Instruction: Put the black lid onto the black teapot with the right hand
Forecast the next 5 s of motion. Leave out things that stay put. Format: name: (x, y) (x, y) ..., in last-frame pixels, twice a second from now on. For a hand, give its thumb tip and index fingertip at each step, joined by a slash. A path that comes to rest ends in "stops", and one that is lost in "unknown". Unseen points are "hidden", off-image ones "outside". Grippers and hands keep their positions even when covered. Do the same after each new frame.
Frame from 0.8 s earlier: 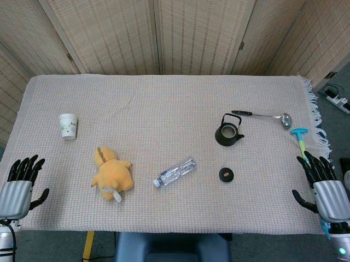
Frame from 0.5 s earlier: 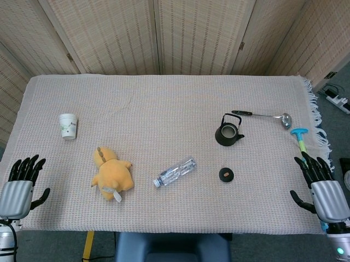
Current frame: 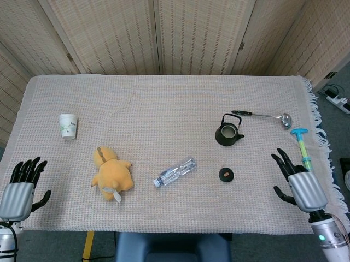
black teapot lid: (226, 175) (226, 175) (226, 175) (226, 175) (226, 175) (226, 175) (230, 160) (235, 142) (235, 133) (231, 130) (229, 130)
right robot hand: (275, 187)/(272, 154) (255, 190)/(247, 164) (239, 190)/(229, 169) (231, 187)/(221, 168) (229, 185)/(220, 169) (226, 180)/(220, 171) (230, 165)/(225, 155) (235, 148)/(230, 137) (234, 138)/(229, 128) (230, 135)/(225, 125) (228, 134)/(223, 124)

